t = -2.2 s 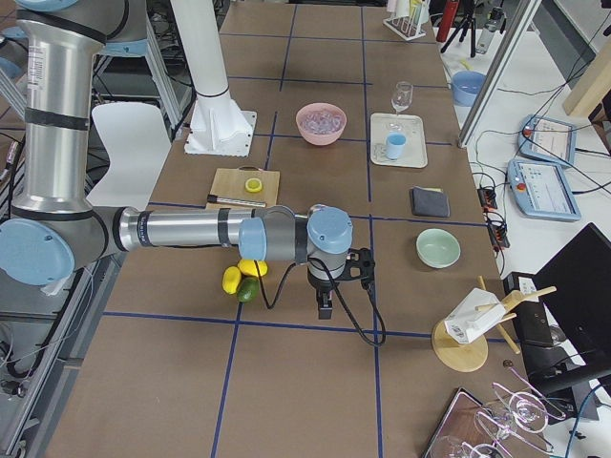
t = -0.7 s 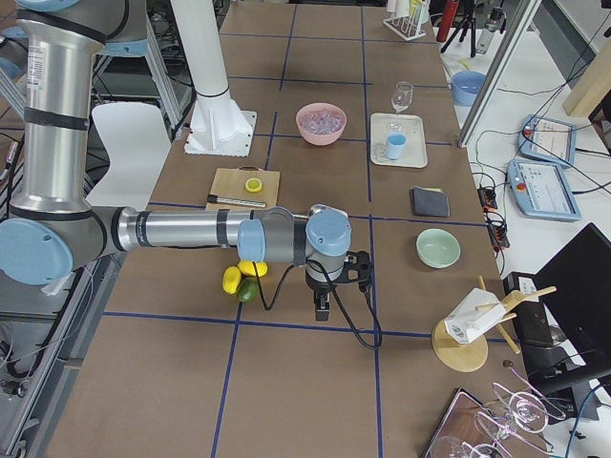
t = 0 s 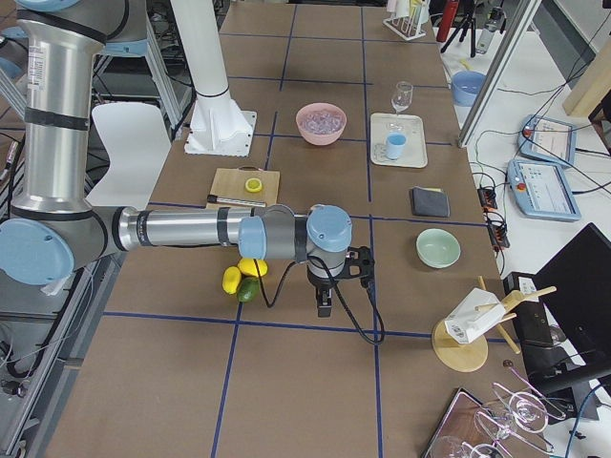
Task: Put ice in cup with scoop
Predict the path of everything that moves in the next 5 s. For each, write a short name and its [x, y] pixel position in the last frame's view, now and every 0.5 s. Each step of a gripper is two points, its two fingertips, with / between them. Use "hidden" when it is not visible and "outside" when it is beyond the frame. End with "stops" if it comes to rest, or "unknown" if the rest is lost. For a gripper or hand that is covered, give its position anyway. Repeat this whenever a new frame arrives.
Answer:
robot's left gripper: outside outside outside [373, 14]/[360, 21] [365, 42]/[350, 46] [359, 68]/[342, 72] [349, 88]/[330, 91] [337, 104]/[318, 106] [336, 112]/[316, 115] stops
robot's right gripper: [321, 276]/[323, 309] [342, 259]/[347, 291] [356, 241]/[363, 272] [357, 235]/[364, 265] [358, 233]/[365, 263] [358, 232]/[365, 262] [357, 224]/[365, 254] [354, 210]/[363, 238] [350, 197]/[357, 224] [353, 186]/[358, 212] [359, 173]/[363, 199]

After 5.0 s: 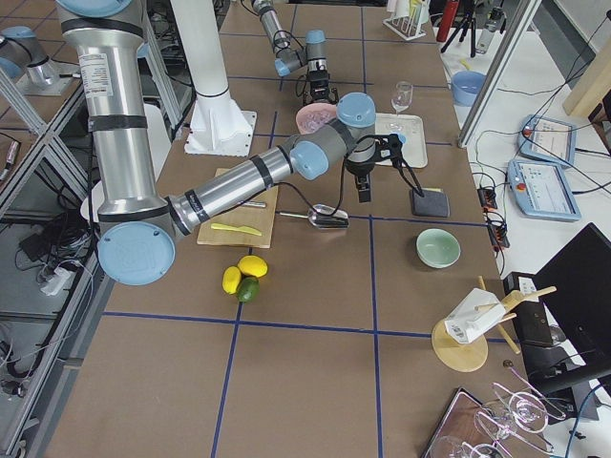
metal ice scoop: [323, 217] [323, 217] [323, 217] [323, 217] [323, 217] [323, 215] [323, 212] [323, 209] [326, 184] [330, 154] [326, 134]
robot's right gripper: [359, 173]/[363, 200] [332, 175]/[334, 199] [304, 190]/[305, 212] [291, 197]/[292, 218] [288, 205]/[288, 222] [287, 211]/[288, 222] [287, 213]/[287, 222] [287, 210]/[287, 215] [290, 194]/[290, 199] [294, 169]/[296, 174] [294, 133]/[297, 137]

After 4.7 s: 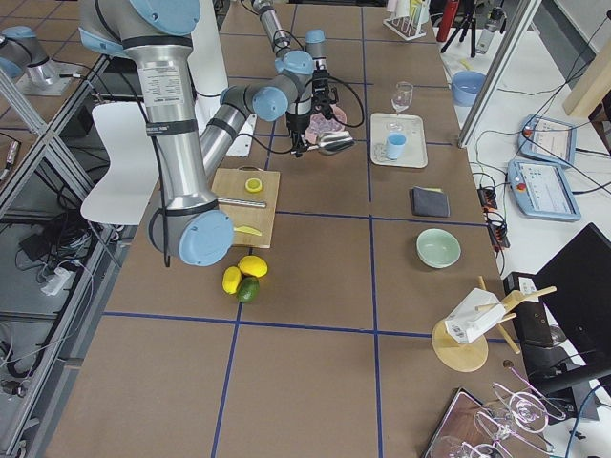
metal ice scoop: [331, 142] [323, 129] [315, 115] [307, 111] [299, 115] [300, 120] [307, 124] [313, 125] [315, 122] [316, 117] [317, 112]
robot's right gripper: [296, 152]/[298, 156] [291, 128]/[294, 131] [287, 115]/[290, 118] [277, 111]/[280, 113] [273, 111]/[276, 113] [275, 115]/[279, 117] [282, 125]/[286, 127] [287, 135]/[291, 137] [288, 145]/[292, 147] [291, 142]/[294, 145] [290, 136]/[294, 139]

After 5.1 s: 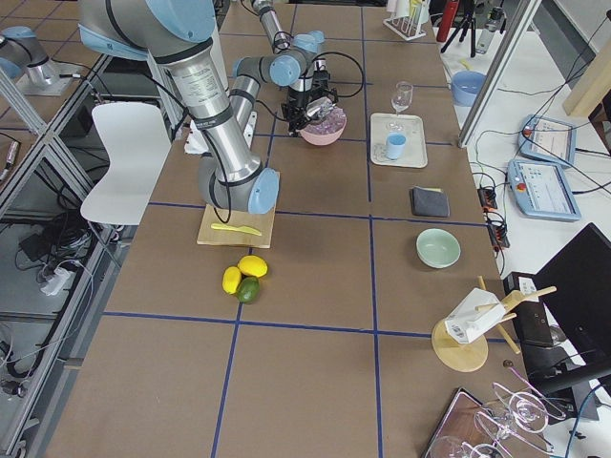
metal ice scoop: [317, 111] [336, 107] [354, 102] [370, 102] [375, 114] [380, 125] [378, 129] stops
robot's right gripper: [291, 134]/[295, 136] [298, 124]/[301, 127] [310, 115]/[313, 119] [338, 106]/[340, 109] [347, 117]/[350, 120] [350, 126]/[353, 128] [350, 131]/[354, 133] stops

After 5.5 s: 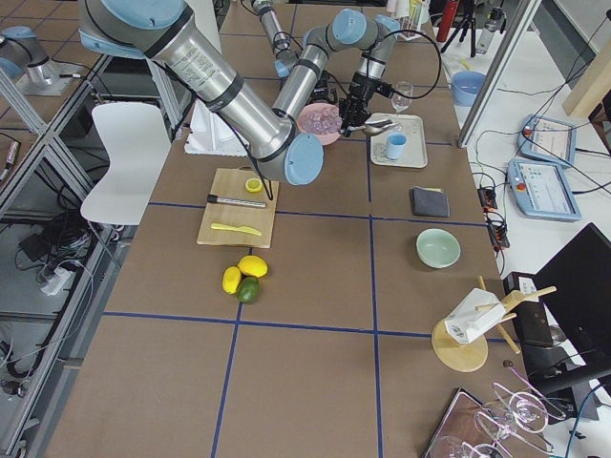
metal ice scoop: [374, 127] [364, 148] [353, 168] [343, 187] [338, 197] [333, 207] [329, 212] [326, 213] stops
robot's left gripper: [332, 115]/[312, 117] [334, 113]/[314, 115] [345, 99]/[325, 102] [351, 84]/[333, 85] stops
robot's right gripper: [342, 135]/[345, 137] [325, 144]/[326, 147] [311, 169]/[311, 173] [304, 188]/[303, 193] [297, 205]/[297, 209] [294, 211]/[293, 215] [289, 210]/[289, 214] stops

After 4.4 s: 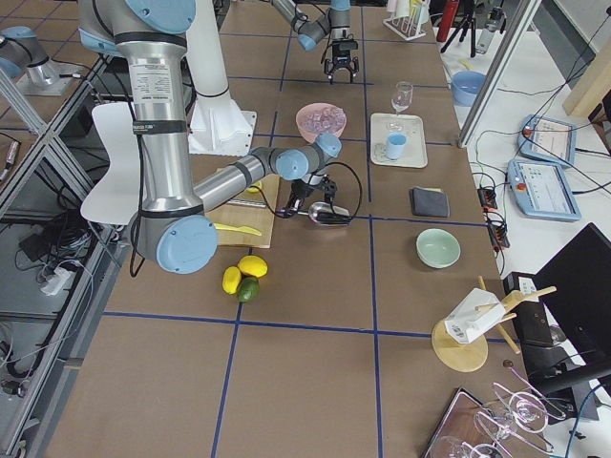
robot's left gripper: [351, 84]/[332, 85] [351, 84]/[332, 86] [351, 84]/[332, 86] [351, 83]/[333, 85] [359, 76]/[340, 79] [371, 62]/[354, 67] [376, 43]/[362, 50] [375, 16]/[365, 25] outside outside outside
robot's right gripper: [286, 211]/[286, 216] [287, 212]/[286, 216] [289, 201]/[288, 216] [311, 190]/[309, 209] [342, 191]/[344, 213] [349, 225]/[357, 251] [330, 266]/[336, 298] [325, 280]/[329, 313] stops

